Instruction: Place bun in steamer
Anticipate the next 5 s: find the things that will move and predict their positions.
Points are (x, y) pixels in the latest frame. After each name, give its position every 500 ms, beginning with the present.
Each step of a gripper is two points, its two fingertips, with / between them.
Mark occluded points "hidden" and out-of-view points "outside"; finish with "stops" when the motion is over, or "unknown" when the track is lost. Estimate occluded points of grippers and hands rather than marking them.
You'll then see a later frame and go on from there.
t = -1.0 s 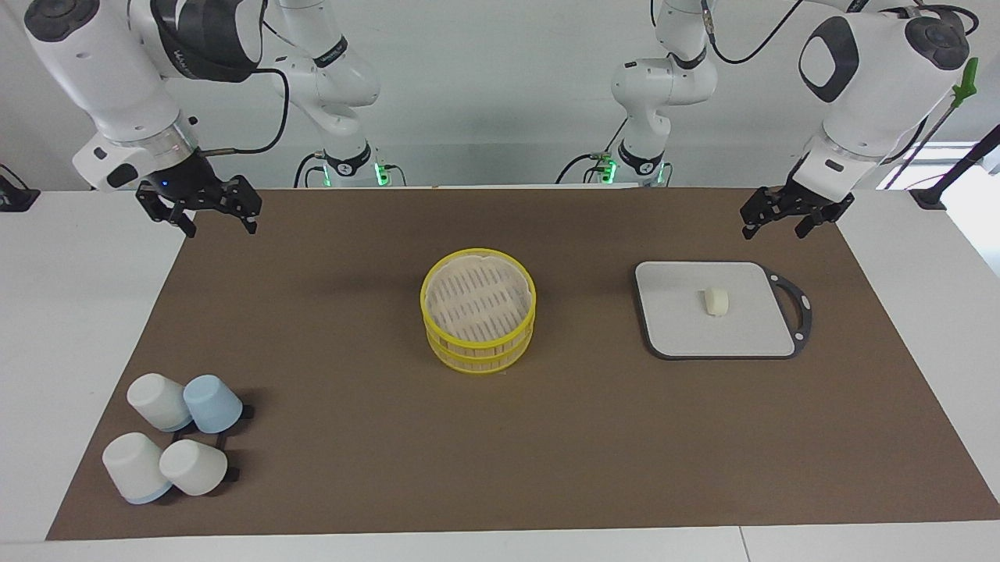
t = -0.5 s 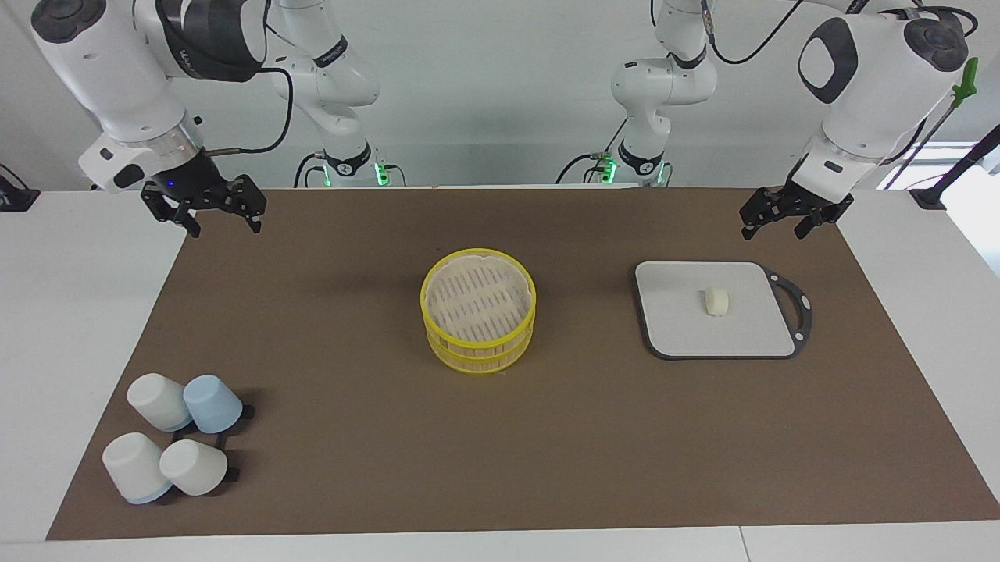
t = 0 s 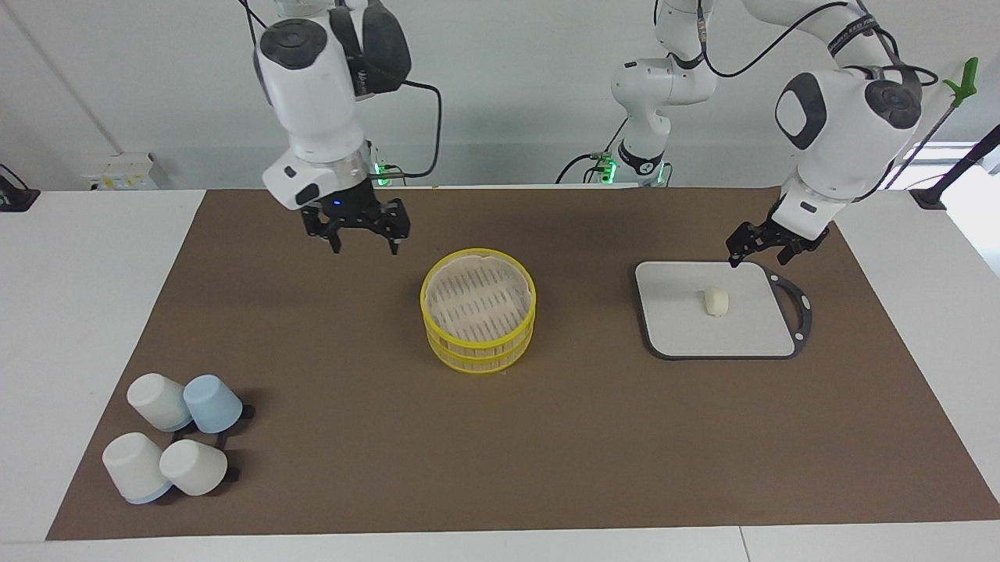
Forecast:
yellow-rimmed bamboo steamer lid: (478, 303) (478, 303) (478, 303) (478, 303) (478, 302) (441, 306) (326, 327) (277, 335) (200, 345) (208, 341) (244, 333)
small white bun: (716, 301) (716, 301) (716, 301) (716, 302) (719, 302) (705, 301) (641, 300) (595, 303) (492, 315) (480, 315) (478, 317)
robot's left gripper: (736, 263)/(782, 260) (718, 288)/(759, 286) (707, 299)/(746, 298) (701, 304)/(739, 303) (709, 306)/(724, 306) (718, 301)/(733, 300) (634, 300)/(650, 296) (508, 305)/(524, 300) (481, 318)/(497, 313) (466, 319)/(486, 312) (497, 332)/(536, 313)
robot's right gripper: (339, 250)/(392, 251) (465, 276)/(513, 282) (508, 285)/(552, 290) (515, 296)/(557, 297) (524, 299)/(544, 300) (523, 298)/(527, 298) (392, 315)/(397, 314) (267, 330)/(272, 330) (272, 328)/(277, 328) (276, 324)/(281, 323) (288, 326)/(293, 326)

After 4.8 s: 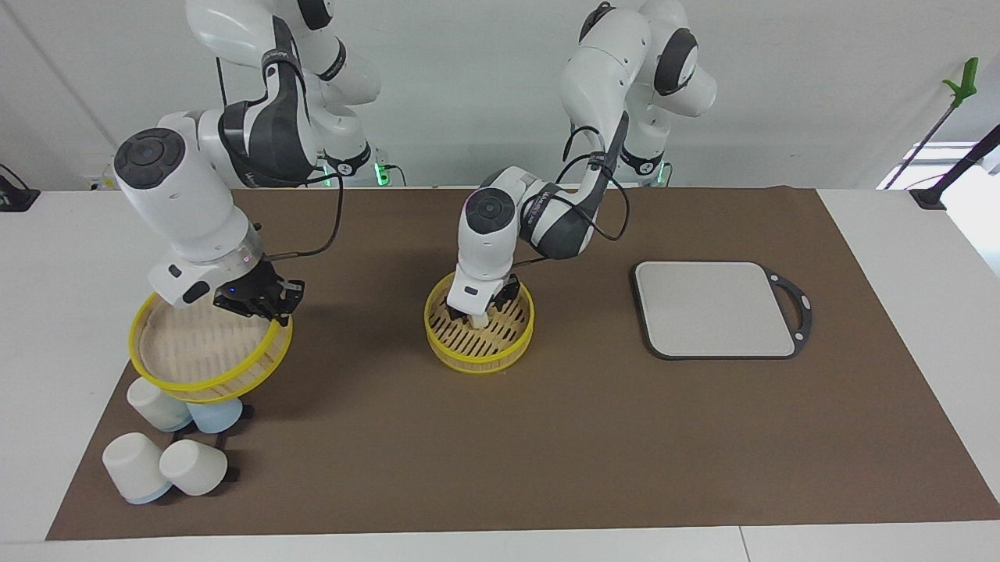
yellow-rimmed bamboo steamer lid: (211, 339) (307, 323) (403, 307) (460, 299) (469, 302) (478, 305) stops
robot's left gripper: (468, 325)/(506, 310) (605, 318)/(641, 293) (727, 268)/(767, 253) (755, 236)/(800, 228) (746, 223)/(792, 217) (745, 219)/(791, 213) (752, 221)/(800, 217) stops
robot's right gripper: (282, 325)/(287, 325) (348, 322)/(353, 322) (493, 298)/(497, 298) (520, 310)/(525, 311) (532, 312)/(536, 313) (531, 318)/(536, 318) (531, 317)/(535, 318) (531, 314)/(535, 315) (529, 313)/(533, 314) (517, 309)/(541, 313) (362, 287)/(415, 289)

